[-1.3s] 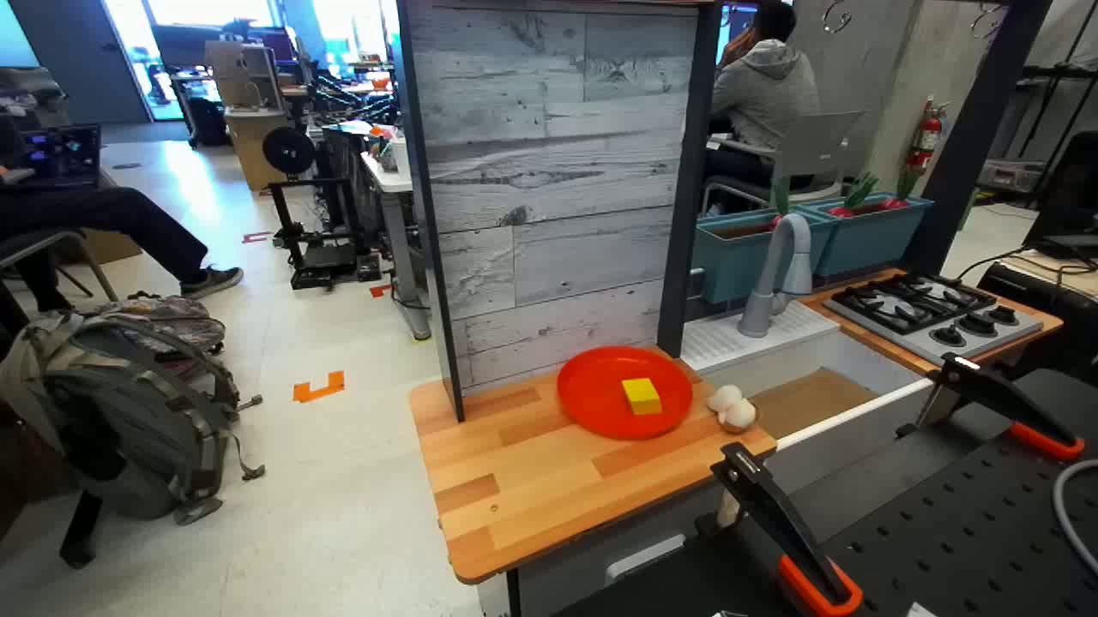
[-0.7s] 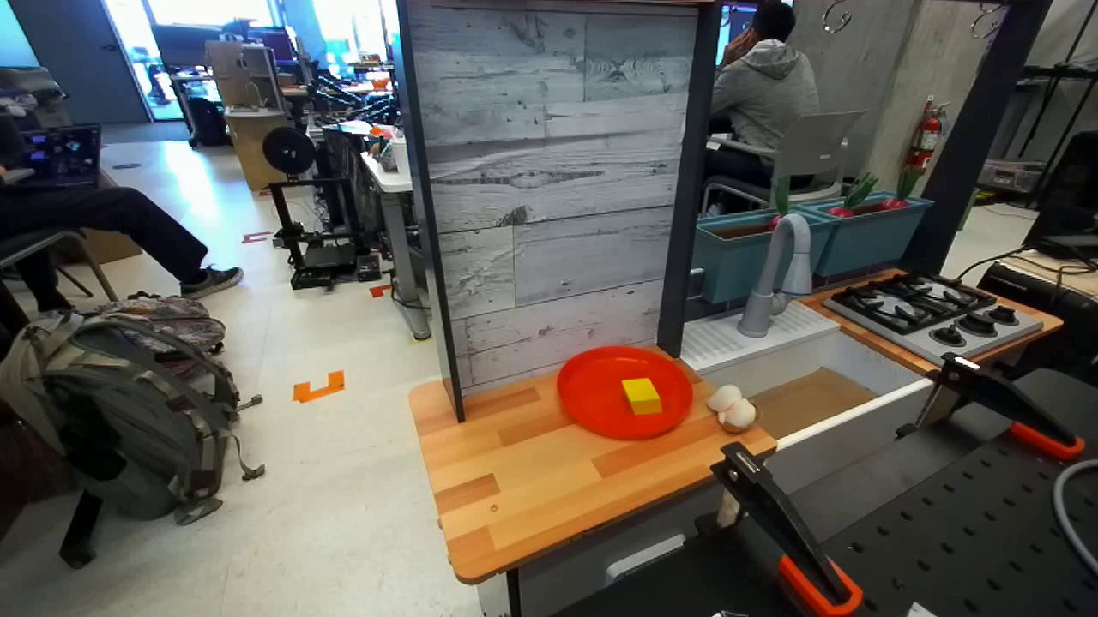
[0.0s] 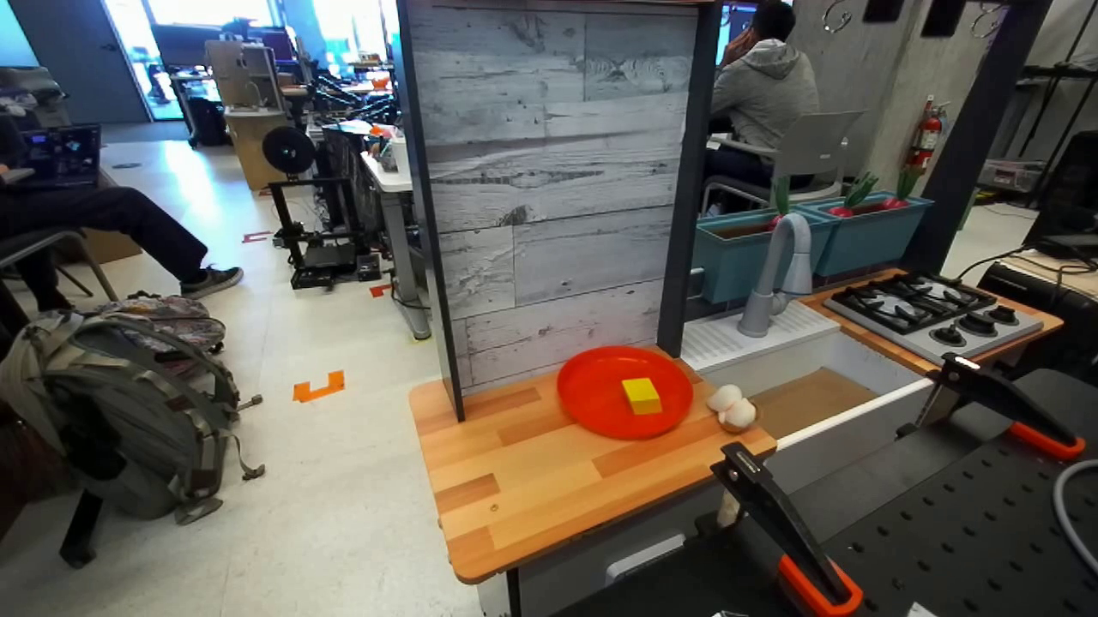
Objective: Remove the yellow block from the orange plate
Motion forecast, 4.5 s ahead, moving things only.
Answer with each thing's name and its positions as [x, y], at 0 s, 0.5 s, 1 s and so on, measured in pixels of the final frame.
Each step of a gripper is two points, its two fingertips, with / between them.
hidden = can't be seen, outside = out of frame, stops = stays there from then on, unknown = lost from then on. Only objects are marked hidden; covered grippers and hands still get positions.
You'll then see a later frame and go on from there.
yellow block: [642, 396] [642, 396] [642, 396] [642, 396] [642, 396] [632, 390] [612, 386] [570, 403] [547, 466] [549, 476]
gripper: [936, 39]/[885, 28] [831, 218]/[783, 236] [759, 335]/[712, 361] [700, 375]/[648, 396] [662, 388]/[613, 405] [639, 394]/[616, 402] [617, 383]/[593, 391] [565, 398]/[539, 410] [549, 466]/[524, 485] [563, 452]/[520, 488]

